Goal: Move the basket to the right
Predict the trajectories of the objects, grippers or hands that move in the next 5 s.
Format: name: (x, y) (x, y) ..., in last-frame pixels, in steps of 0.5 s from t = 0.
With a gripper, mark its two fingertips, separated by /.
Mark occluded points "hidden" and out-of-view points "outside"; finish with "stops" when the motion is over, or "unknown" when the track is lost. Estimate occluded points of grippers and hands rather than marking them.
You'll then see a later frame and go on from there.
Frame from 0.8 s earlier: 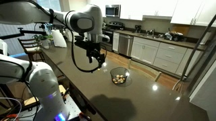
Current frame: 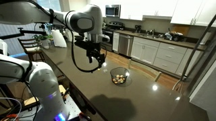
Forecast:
black wire basket: (119, 76) (119, 76) (119, 76) (119, 76) (119, 76) (119, 76) (119, 76) (119, 76) (124, 76) (131, 80) (136, 88)
gripper: (100, 68)/(91, 63) (104, 65)/(96, 61) (106, 62)/(99, 59) (110, 66)/(103, 63) (113, 71)/(105, 69) (112, 75)/(105, 73) (110, 76)/(107, 75) (110, 74)/(110, 74) (115, 74)/(115, 74) (122, 77)/(121, 77) (127, 85)/(126, 84)

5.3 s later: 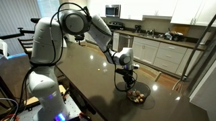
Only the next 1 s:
gripper: (129, 88)/(128, 87) (132, 86)/(128, 84) (133, 75)/(125, 74)

